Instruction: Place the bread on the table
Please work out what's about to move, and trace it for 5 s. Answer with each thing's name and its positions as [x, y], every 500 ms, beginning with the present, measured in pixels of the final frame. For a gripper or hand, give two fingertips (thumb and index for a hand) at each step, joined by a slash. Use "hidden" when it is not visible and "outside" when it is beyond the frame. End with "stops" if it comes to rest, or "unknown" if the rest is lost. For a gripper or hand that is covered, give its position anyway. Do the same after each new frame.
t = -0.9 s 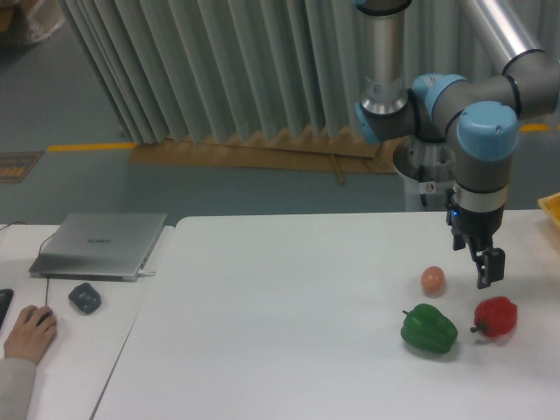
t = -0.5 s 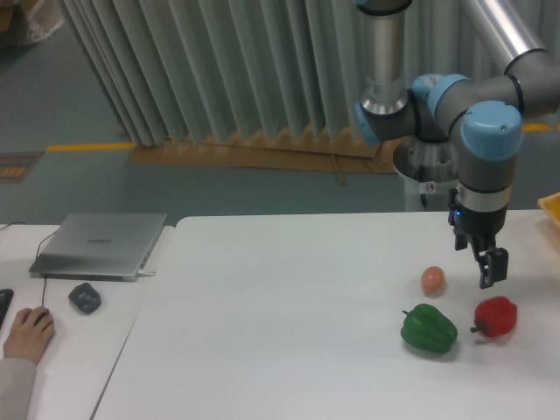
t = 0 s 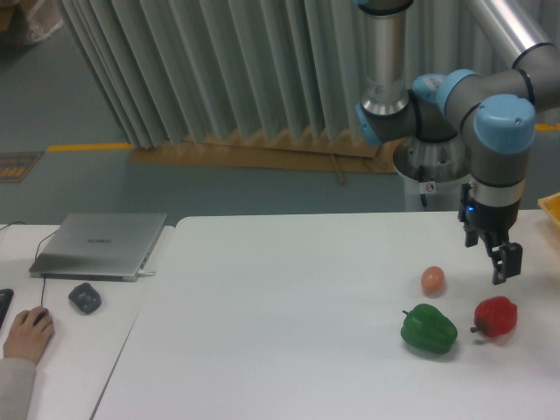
human hand: [17, 320]/[26, 311] [20, 318]/[34, 308] stops
gripper: [497, 280]/[472, 246] [526, 265]/[496, 233] outside outside outside outside outside outside outside outside outside

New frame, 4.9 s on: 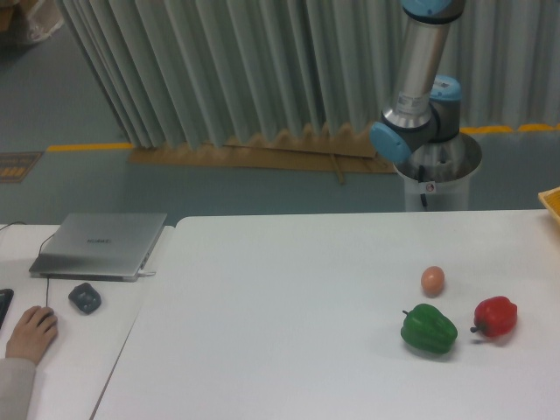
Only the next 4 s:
triangular bread: hidden [558, 201] [536, 219] [507, 240] [475, 260] [456, 274] [456, 280] [455, 305] [452, 313]
green bell pepper: [429, 330] [429, 330] [429, 330] [429, 330] [429, 330] [429, 330] [429, 330] [423, 327] [413, 333]
red bell pepper: [495, 317] [495, 317] [495, 317] [495, 317] [495, 317] [495, 317] [495, 317] [510, 323] [510, 323]
gripper: outside outside outside [534, 226]/[534, 226] [505, 239]/[505, 239] [477, 258]/[477, 258] [481, 259]/[481, 259] [504, 269]/[467, 237] [508, 272]/[470, 241]

